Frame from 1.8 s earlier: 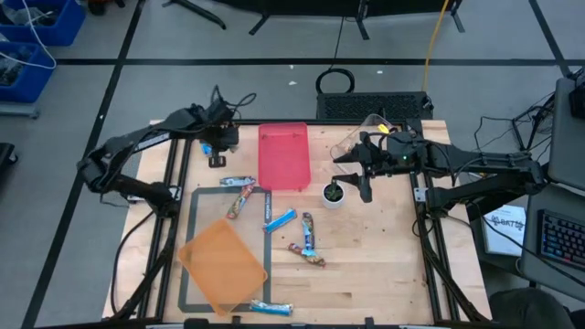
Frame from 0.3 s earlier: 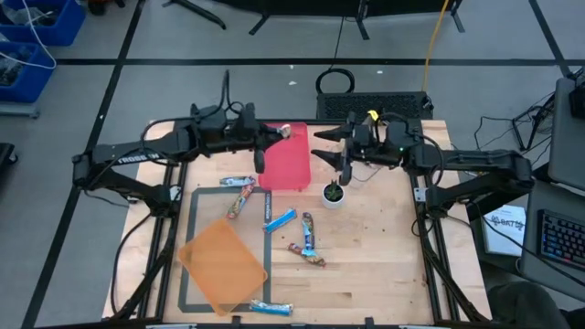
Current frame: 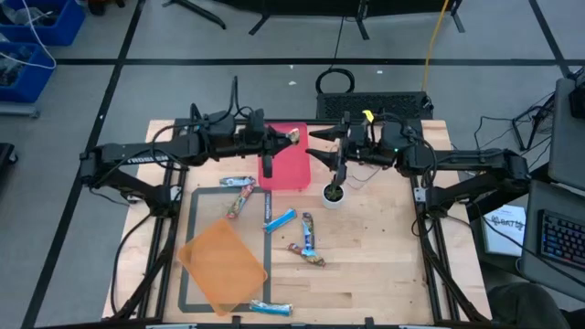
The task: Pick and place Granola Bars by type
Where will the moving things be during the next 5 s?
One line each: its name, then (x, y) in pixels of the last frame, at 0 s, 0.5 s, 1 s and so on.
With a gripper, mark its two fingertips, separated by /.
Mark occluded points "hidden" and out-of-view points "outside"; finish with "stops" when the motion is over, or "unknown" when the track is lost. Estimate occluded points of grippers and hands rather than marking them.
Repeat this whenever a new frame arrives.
gold-wrapped granola bar: (292, 139) (297, 143) (298, 146) (299, 147) (301, 148) (301, 147) (301, 147) (302, 147) (307, 145) (329, 140) (346, 135)
robot's left gripper: (298, 139)/(298, 139) (301, 144)/(301, 144) (301, 146)/(301, 146) (305, 152)/(305, 152) (306, 152)/(306, 152) (306, 150)/(306, 151) (306, 149)/(306, 151) (305, 146)/(306, 150) (302, 135)/(306, 149) (295, 133)/(301, 156) (273, 137)/(278, 159)
robot's right gripper: (309, 147)/(312, 132) (308, 147)/(311, 133) (302, 150)/(304, 135) (302, 150)/(304, 136) (302, 149)/(304, 138) (303, 145)/(303, 141) (303, 144)/(303, 142) (303, 144)/(303, 141) (305, 143)/(306, 141) (326, 131)/(326, 130) (347, 124)/(348, 123)

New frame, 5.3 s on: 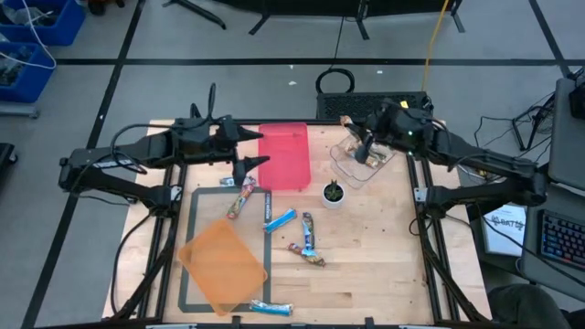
gold-wrapped granola bar: (350, 131) (354, 136) (356, 141) (356, 145) hidden hidden hidden hidden hidden (362, 156) (362, 156)
robot's right gripper: (349, 121)/(349, 120) (352, 129)/(352, 128) (351, 135)/(352, 134) (349, 140)/(350, 139) (352, 152)/(352, 151) (351, 153)/(352, 152) (352, 154)/(352, 154) (350, 155)/(353, 152) (349, 155)/(353, 151) (347, 147)/(351, 142) (350, 142)/(352, 136)

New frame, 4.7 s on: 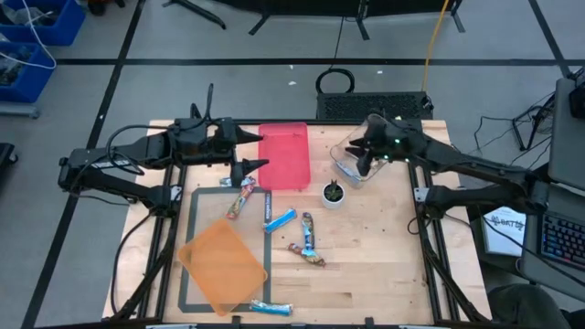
robot's left gripper: (263, 138)/(269, 160) (259, 144)/(262, 164) (242, 142)/(246, 160) (248, 159)/(251, 175) (246, 162)/(250, 175) (239, 169)/(243, 180) (240, 188)/(238, 202) (238, 192)/(235, 206) (237, 199)/(234, 213) stops
robot's right gripper: (348, 146)/(351, 141) (351, 146)/(353, 140) (349, 152)/(351, 146) (350, 162)/(352, 156) (353, 176)/(354, 171) (352, 178)/(353, 172) (352, 178)/(353, 172) (352, 176)/(353, 170) (352, 175)/(353, 169) (345, 191)/(345, 181) (328, 203)/(325, 189)

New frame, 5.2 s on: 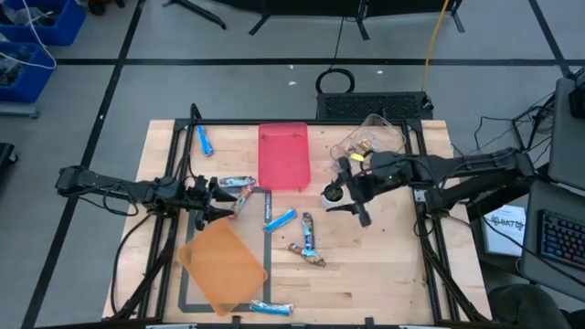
robot's right gripper: (327, 207)/(323, 193) (327, 216)/(320, 204) (329, 233)/(319, 226) (320, 231)/(311, 225) (321, 235)/(313, 231) (322, 236)/(314, 231) (317, 240)/(309, 236) (315, 241)/(307, 237) (311, 238)/(303, 234) (307, 239)/(299, 235) (304, 237)/(303, 236)

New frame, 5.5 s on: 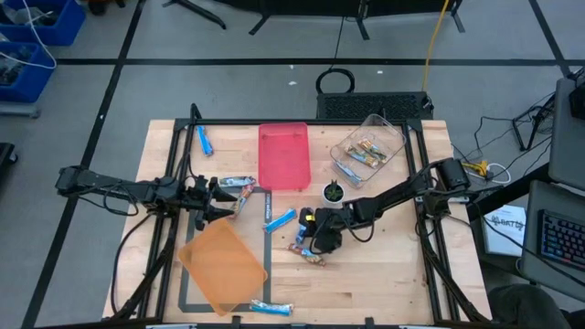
blue and brown granola bar: (303, 226) (304, 208) (305, 190) (304, 175) (300, 168) (295, 160) (290, 156) (288, 165) (290, 174) (290, 179) (290, 180)
robot's right gripper: (303, 234)/(303, 234) (305, 224)/(305, 224) (307, 199)/(307, 199) (303, 173)/(303, 173) (299, 143)/(299, 143) (288, 147)/(288, 147) (283, 157)/(283, 157) (281, 165)/(281, 165) (283, 172)/(283, 172) (281, 177)/(281, 175) (282, 180)/(281, 173)

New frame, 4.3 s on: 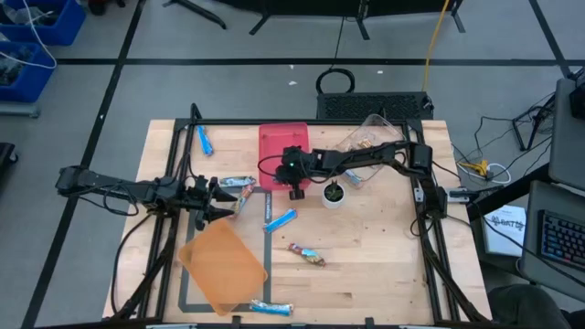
robot's right gripper: (282, 175)/(282, 175) (281, 180)/(281, 174) (281, 171)/(281, 163) (295, 158)/(296, 149) (329, 184)/(330, 175) (350, 221)/(348, 212) (361, 236)/(358, 227) (369, 240)/(365, 231) (367, 222)/(365, 213) (368, 204)/(369, 195) (371, 196)/(373, 188)

